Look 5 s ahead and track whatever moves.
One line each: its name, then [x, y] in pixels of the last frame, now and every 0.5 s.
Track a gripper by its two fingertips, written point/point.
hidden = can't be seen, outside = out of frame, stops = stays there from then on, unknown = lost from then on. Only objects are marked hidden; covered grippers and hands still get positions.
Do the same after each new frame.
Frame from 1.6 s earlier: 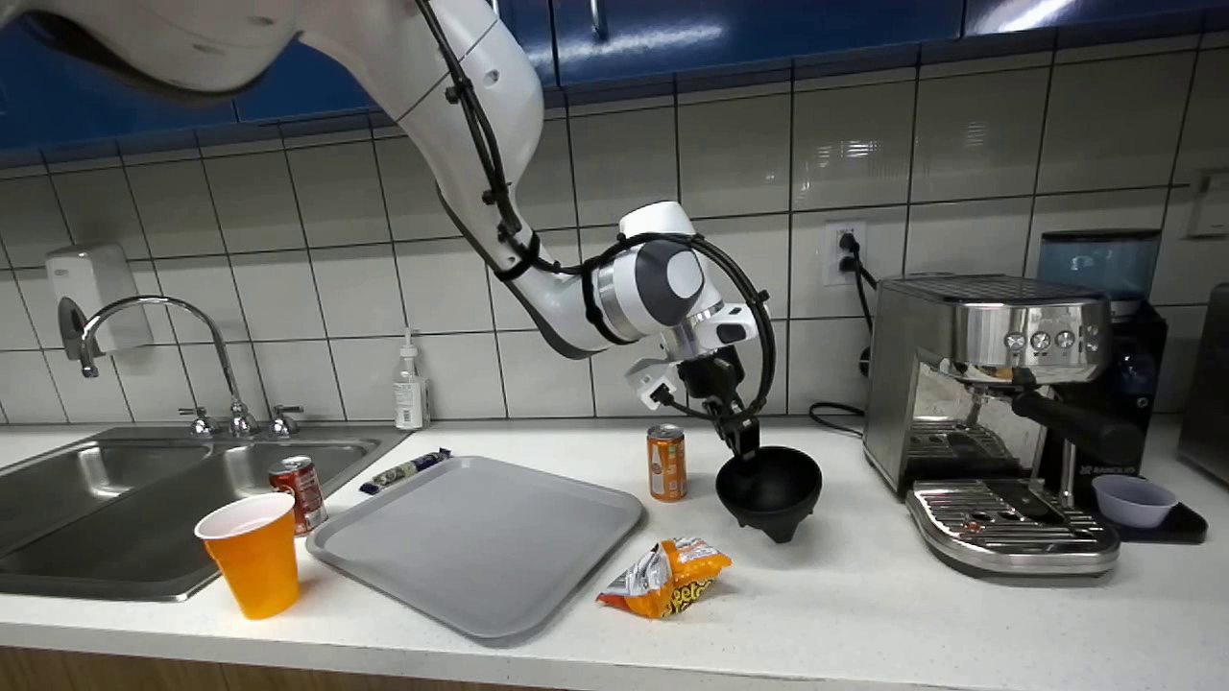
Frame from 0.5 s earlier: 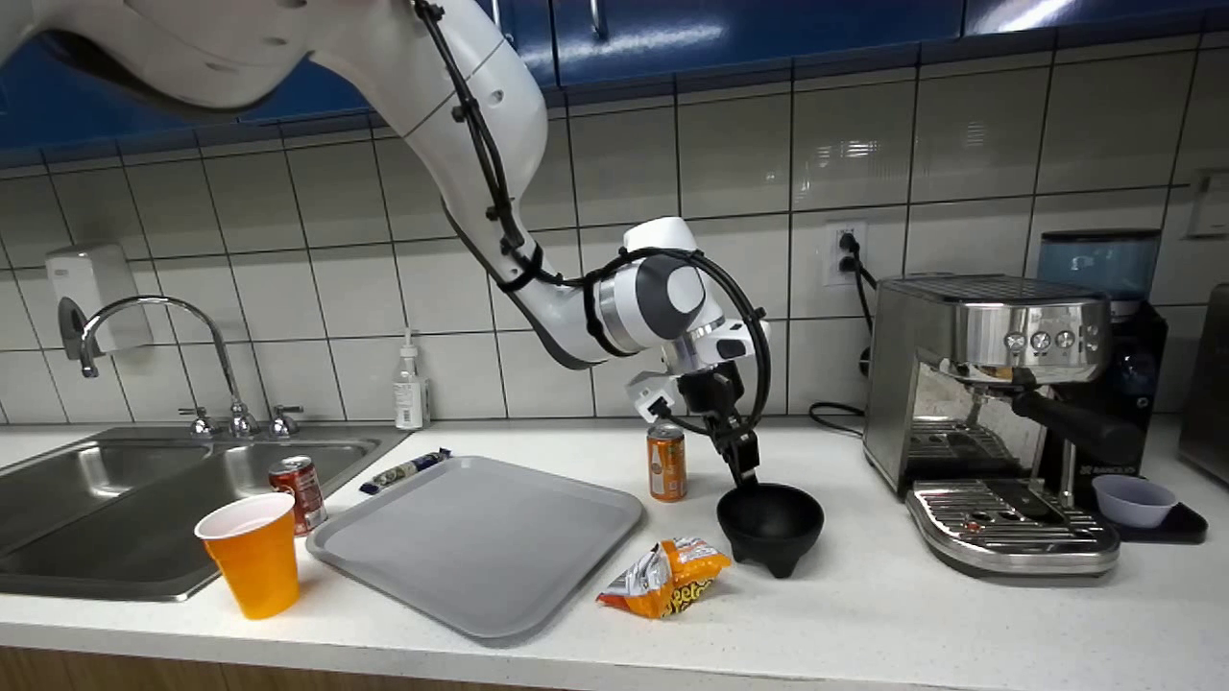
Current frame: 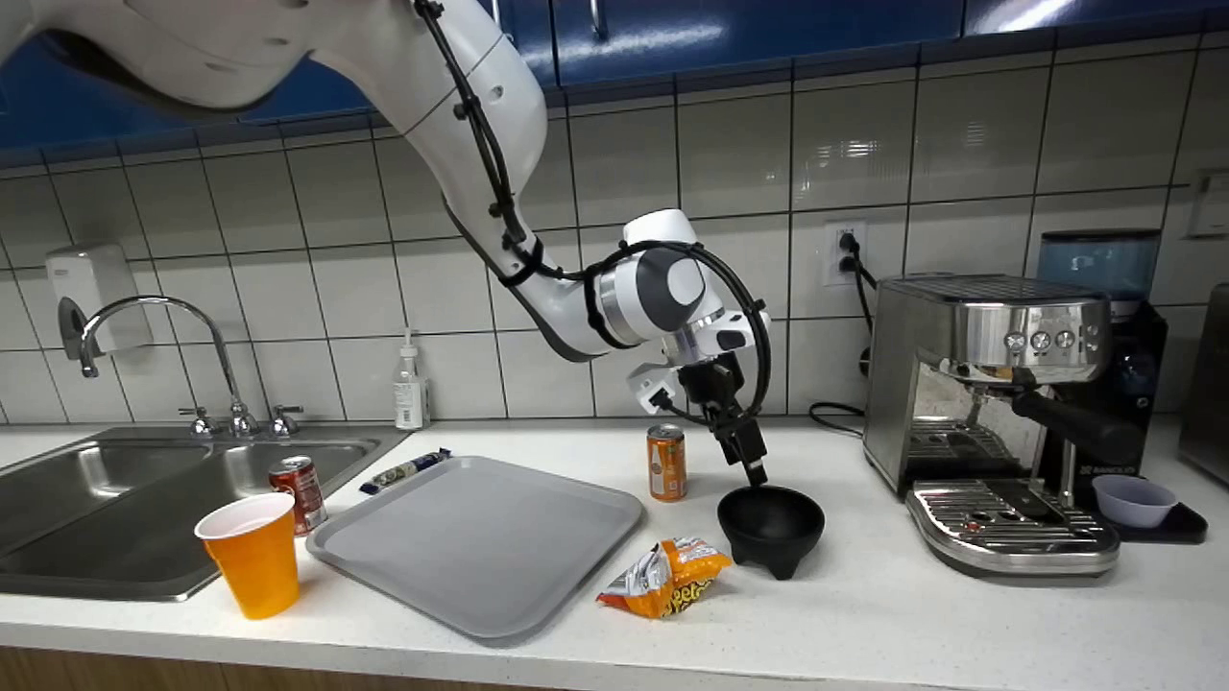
orange soda can: [666, 463] [666, 463] [666, 463] [666, 463] [666, 463] [666, 463] [666, 463] [666, 463] [657, 457] [632, 448] [599, 446]
gripper: [762, 484]/[737, 466] [748, 459]/[719, 440] [722, 435]/[693, 419] [704, 433]/[676, 417] [688, 438]/[659, 422] [687, 448]/[657, 432] [687, 455]/[660, 440] [682, 455]/[662, 444] [675, 450]/[655, 440] [647, 437]/[628, 427] [612, 434]/[592, 424]

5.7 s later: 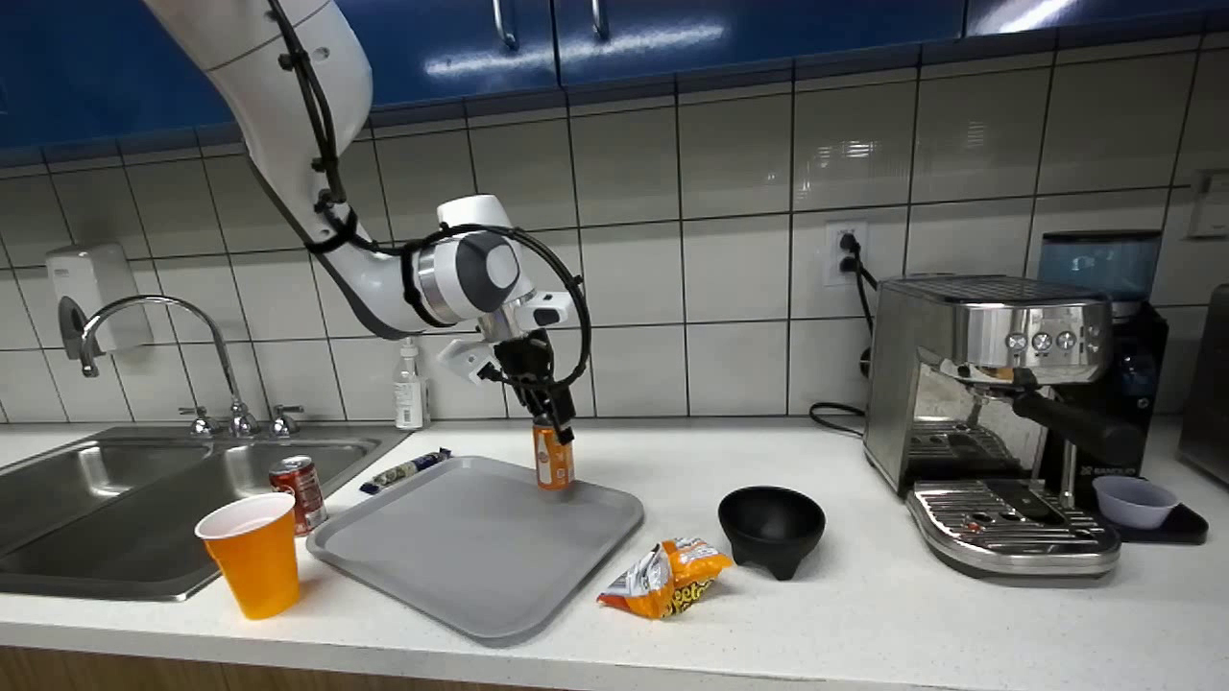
orange soda can: [553, 453] [519, 464] [506, 468] [496, 471] [487, 474] stops
gripper: [568, 441]/[548, 432] [536, 450]/[514, 442] [513, 454]/[491, 447] [505, 456]/[478, 447] [500, 447]/[469, 437] [480, 439]/[445, 432] [457, 438]/[420, 432] [440, 443]/[400, 443] [416, 450]/[372, 452] [390, 455]/[341, 457] [388, 456]/[339, 457]

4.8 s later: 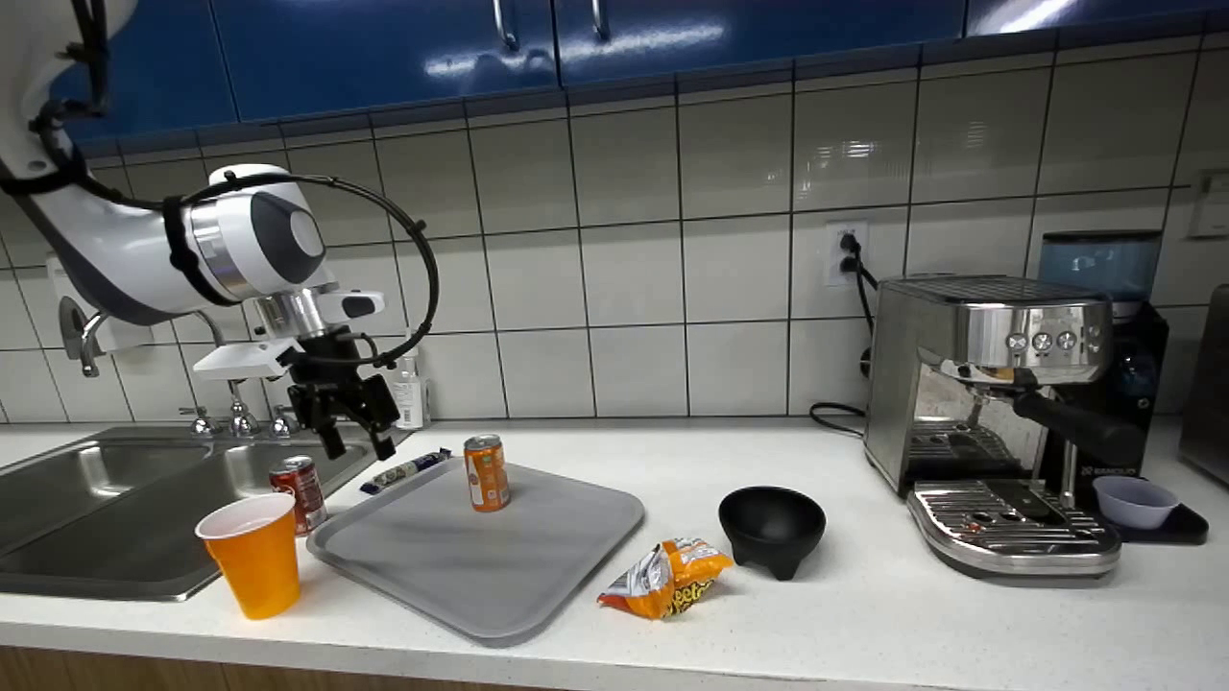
gripper: [388, 456]/[339, 457] [384, 457]/[334, 460] [367, 460]/[315, 463] [352, 471]/[299, 475] [339, 472]/[284, 476] [321, 482]/[264, 487] [312, 500]/[253, 505] [317, 514]/[258, 517] [315, 531]/[260, 532] [301, 540]/[280, 541] [291, 531]/[288, 531]

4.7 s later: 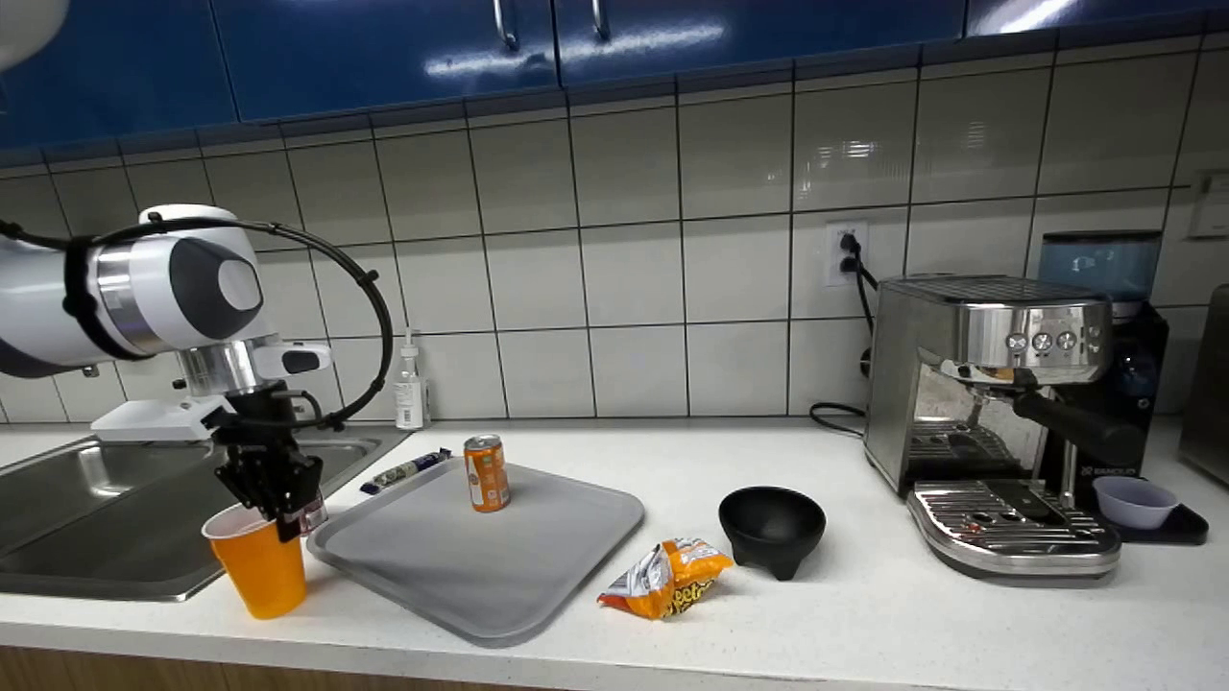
orange plastic cup: [259, 557] [265, 546] [270, 519] [286, 495] [317, 484] [338, 491] [358, 498] stops
gripper: [294, 537]/[288, 537] [291, 525]/[288, 525] [294, 498]/[291, 498] [310, 478]/[307, 477] [340, 467]/[337, 466] [362, 470]/[359, 469] [377, 477]/[372, 476] [394, 474]/[365, 469] [412, 454]/[363, 447] [421, 437]/[370, 431] [438, 438]/[386, 432]

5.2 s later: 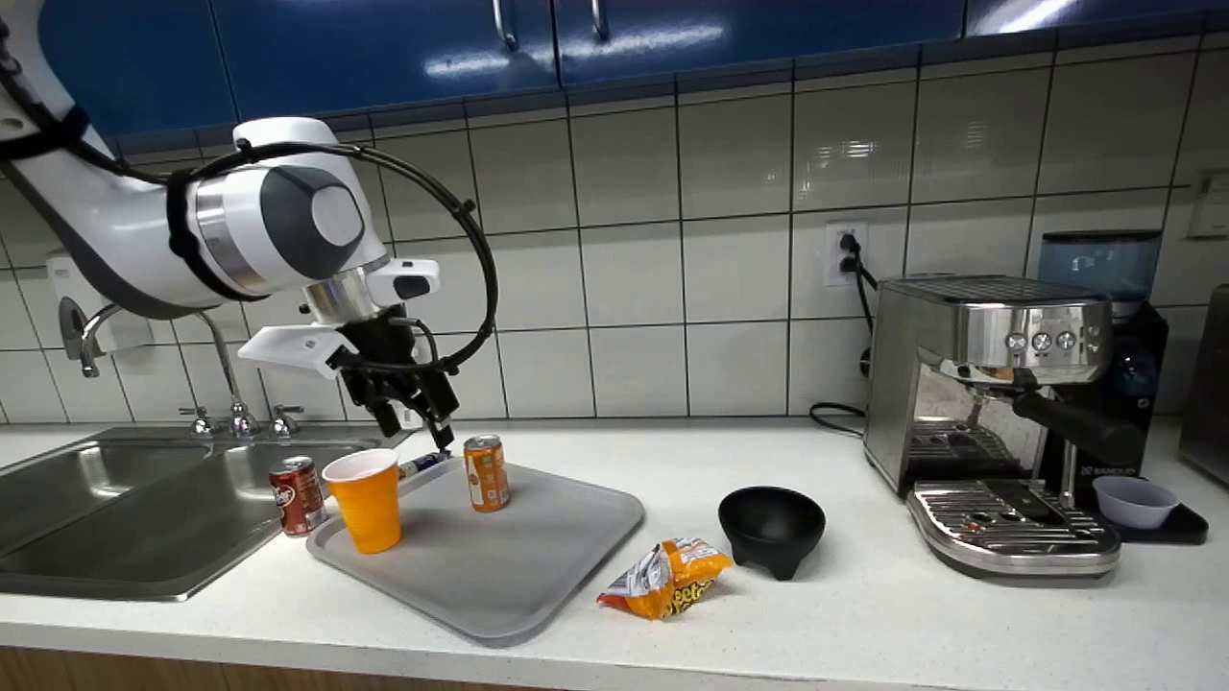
gripper: [446, 442]/[394, 434] [474, 452]/[423, 440] [512, 460]/[463, 444] [548, 470]/[500, 450] [591, 486]/[539, 467] [638, 506]/[586, 487] [660, 526]/[607, 508] [670, 546]/[619, 526] [679, 556]/[629, 534] [677, 559]/[648, 546] [671, 548]/[670, 548]

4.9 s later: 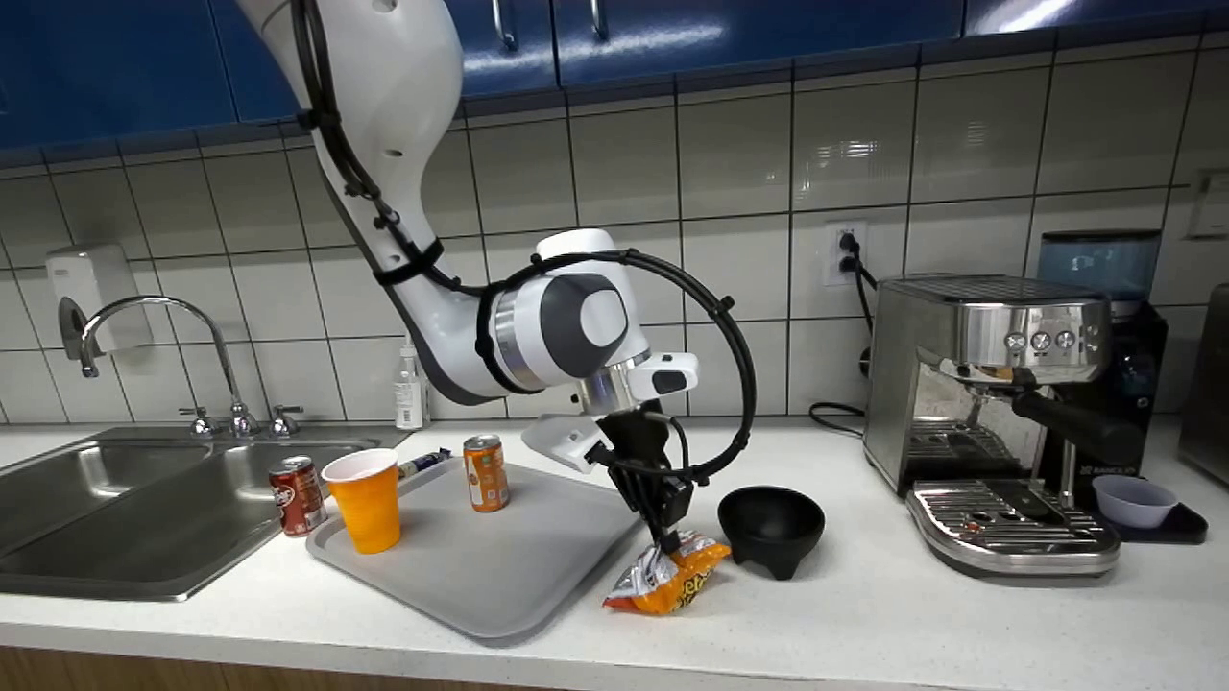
orange Cheetos bag: [666, 576] [666, 560] [649, 535] [618, 507] [576, 501] [542, 507] [521, 528] [518, 543] stops
gripper: [673, 551]/[665, 548] [669, 538]/[669, 538] [649, 508]/[649, 508] [613, 482]/[613, 482] [569, 476]/[568, 476] [539, 484]/[538, 484] [518, 496]/[517, 496] [527, 500]/[501, 493] [529, 479]/[485, 469] [511, 460]/[463, 453] [479, 449]/[430, 443]

